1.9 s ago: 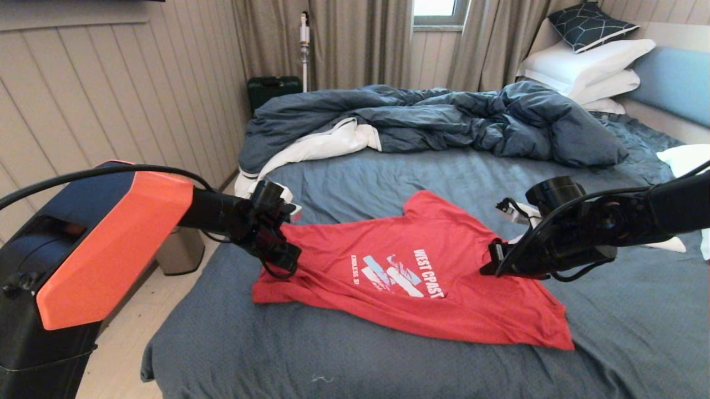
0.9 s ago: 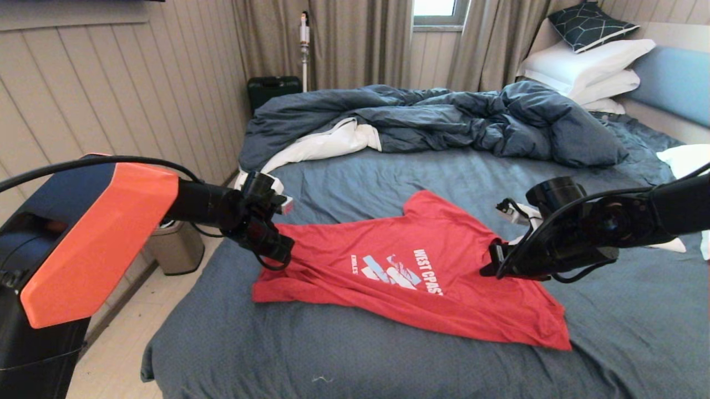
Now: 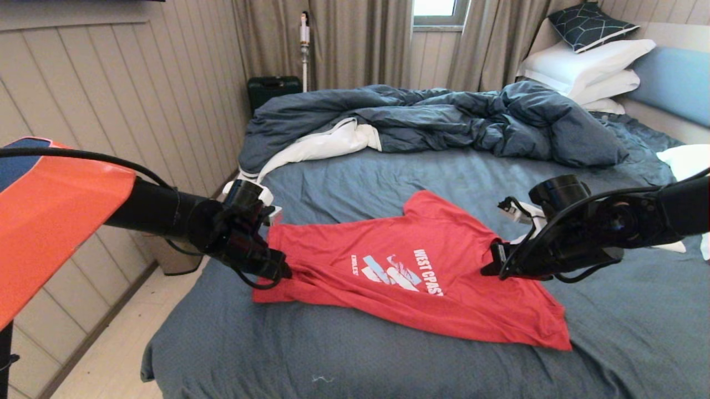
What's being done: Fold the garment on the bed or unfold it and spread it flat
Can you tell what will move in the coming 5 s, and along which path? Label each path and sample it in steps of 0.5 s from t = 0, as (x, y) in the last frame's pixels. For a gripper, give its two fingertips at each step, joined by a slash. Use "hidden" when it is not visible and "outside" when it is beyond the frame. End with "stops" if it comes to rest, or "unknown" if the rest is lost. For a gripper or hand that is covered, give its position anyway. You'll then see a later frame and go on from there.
robot's left gripper: (255, 264)/(288, 274) (277, 268)/(278, 269) (282, 275)/(283, 275) (283, 298)/(284, 299) (268, 327)/(269, 328) (259, 302)/(269, 306) (247, 282)/(274, 306) (242, 279)/(274, 310) (246, 282)/(271, 305) (253, 301)/(254, 302) (238, 315)/(239, 316)

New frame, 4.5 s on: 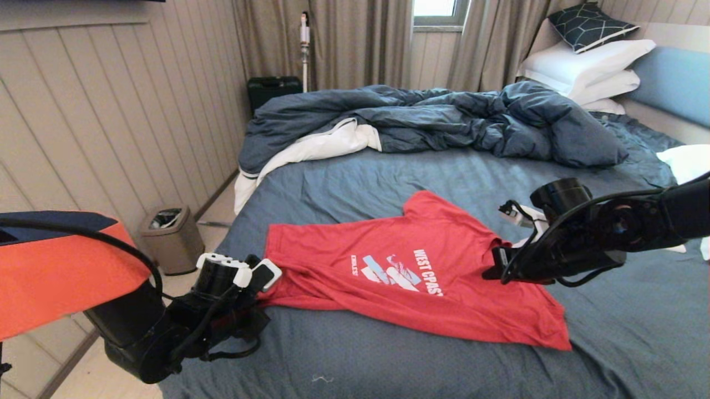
robot's left gripper: (253, 300)/(254, 301) (239, 313)/(240, 314) (239, 331)/(239, 332) (235, 309)/(257, 329) (229, 288)/(263, 312) (255, 267)/(256, 267) (264, 278)/(265, 278) (253, 232)/(254, 232) (235, 209)/(257, 204) (226, 225)/(257, 219) (229, 239)/(263, 232)
robot's right gripper: (486, 277)/(488, 277) (486, 278)/(487, 278) (483, 274)/(485, 274) (483, 274)/(485, 274) (484, 272)/(485, 273) (490, 265)/(491, 265) (511, 260)/(512, 260) (505, 238)/(509, 239) (486, 215)/(510, 220) (471, 219)/(501, 225) (468, 221)/(500, 228)

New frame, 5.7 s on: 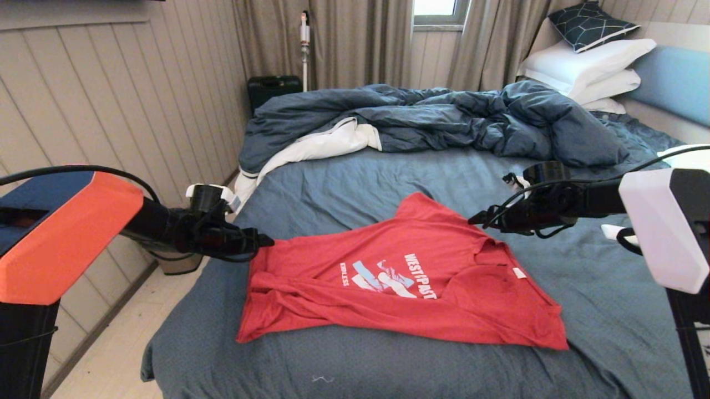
robot's left gripper: (238, 249)/(274, 244) (249, 247)/(276, 244) (261, 250)/(262, 250) (260, 248)/(261, 248) (261, 248)/(261, 248) (261, 247)/(262, 246) (261, 237)/(261, 237) (254, 229)/(255, 229) (248, 235)/(249, 235) (248, 259)/(248, 259) (253, 277)/(254, 277)
robot's right gripper: (469, 221)/(502, 228) (468, 221)/(502, 228) (467, 214)/(499, 220) (451, 215)/(483, 219) (447, 215)/(478, 219) (454, 216)/(469, 218) (464, 211)/(465, 211) (472, 202)/(473, 202) (489, 205)/(490, 205) (510, 221)/(511, 222) (508, 248)/(509, 248)

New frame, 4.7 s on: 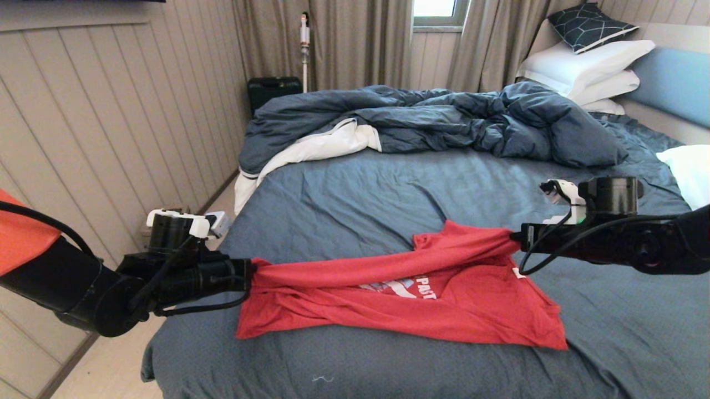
robot's left gripper: (251, 269)/(252, 269) (250, 286)/(257, 286) (236, 284)/(265, 285) (223, 254)/(262, 253) (227, 246)/(256, 244) (218, 244)/(220, 243) (213, 242)/(214, 242) (216, 247)/(217, 247) (219, 250)/(220, 250) stops
robot's right gripper: (512, 235)/(513, 235) (507, 256)/(509, 256) (499, 258)/(525, 258) (503, 236)/(539, 236) (488, 226)/(512, 228) (481, 227)/(482, 227) (458, 225)/(478, 225) (456, 227)/(459, 227) (458, 224)/(459, 224) (476, 229)/(477, 229) (515, 243)/(516, 243)

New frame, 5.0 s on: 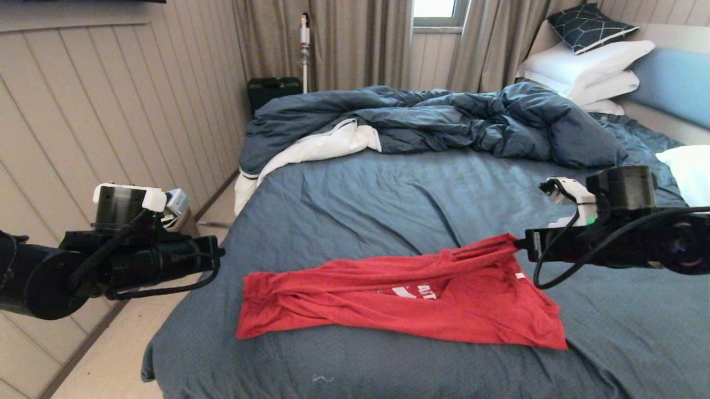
red T-shirt: (412, 296) (410, 297) (409, 298) (409, 298) (409, 298) (410, 298) (413, 298) (415, 298) (433, 298) (478, 297) (493, 294)
robot's left gripper: (219, 254)/(220, 253) (220, 256)/(221, 256) (221, 258)/(222, 257) (223, 258)/(223, 258) (219, 259)/(220, 258) (218, 258)/(219, 258) (219, 261)/(220, 261) (220, 265)/(221, 264) stops
robot's right gripper: (515, 243)/(516, 243) (532, 269)/(534, 269) (524, 282)/(540, 279) (536, 264)/(572, 263) (536, 283)/(579, 285) (518, 281)/(559, 283) (486, 293)/(523, 292) (503, 292)/(517, 292) (548, 289)/(549, 289) (602, 281)/(604, 281) (614, 259)/(616, 259)

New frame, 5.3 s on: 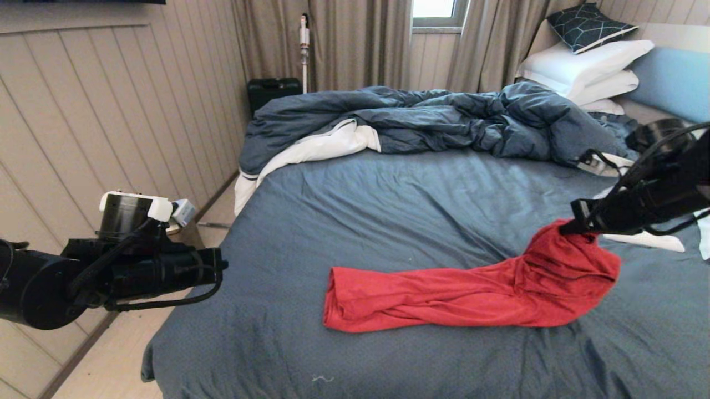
red T-shirt: (484, 292) (434, 289) (408, 296) (401, 294) (396, 294) stops
robot's left gripper: (222, 266)/(223, 266) (221, 268)/(222, 267) (223, 271)/(224, 271) (226, 273)/(227, 273) (227, 273)/(228, 273) (228, 275)/(229, 274) (230, 276)/(231, 276) (236, 280)/(237, 280) stops
robot's right gripper: (556, 232)/(558, 232) (445, 227)/(447, 227) (389, 248)/(390, 247) (368, 240)/(369, 240) (345, 249)/(350, 247) (335, 248)/(362, 236) (381, 236)/(402, 229) (402, 251)/(403, 250) (382, 263)/(383, 262) (343, 291)/(344, 290) (355, 283)/(356, 283)

